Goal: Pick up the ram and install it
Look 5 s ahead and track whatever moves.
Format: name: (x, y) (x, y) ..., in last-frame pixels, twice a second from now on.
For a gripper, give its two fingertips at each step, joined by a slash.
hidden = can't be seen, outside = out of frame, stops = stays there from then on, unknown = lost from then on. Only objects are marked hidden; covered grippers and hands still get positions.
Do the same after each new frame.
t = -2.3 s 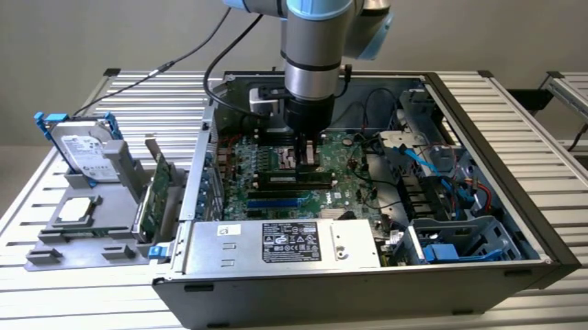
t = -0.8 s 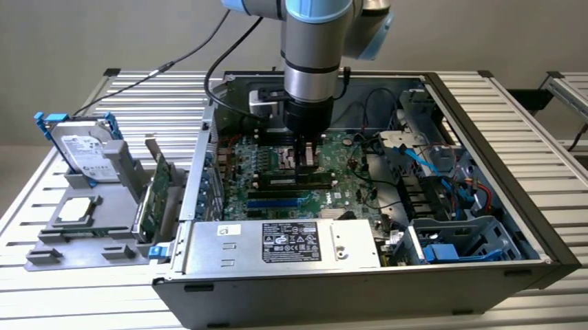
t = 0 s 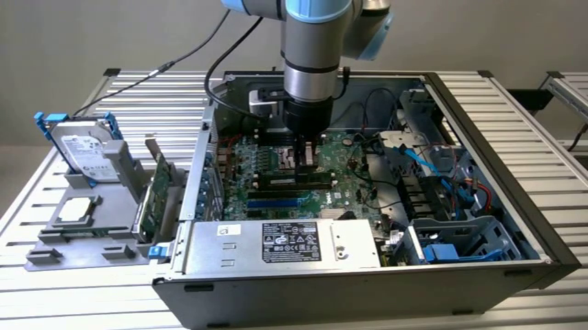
gripper: (300, 179)/(300, 180) (300, 179)/(300, 180) (300, 180)/(300, 181) (299, 177)/(301, 184) (298, 171)/(301, 186) (297, 166)/(300, 184) (295, 162)/(299, 180) (296, 161)/(298, 170) (297, 164)/(297, 166) stops

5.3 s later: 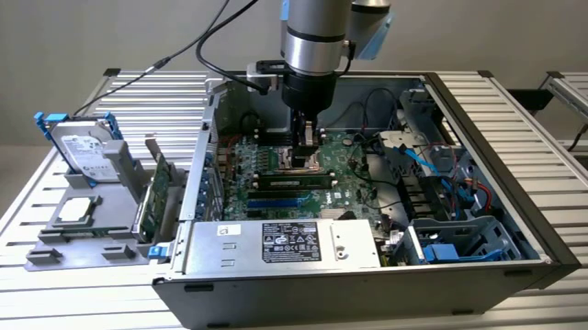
gripper: (297, 165)/(297, 165) (297, 165)/(297, 165) (297, 169)/(297, 169) (297, 172)/(297, 172) stops

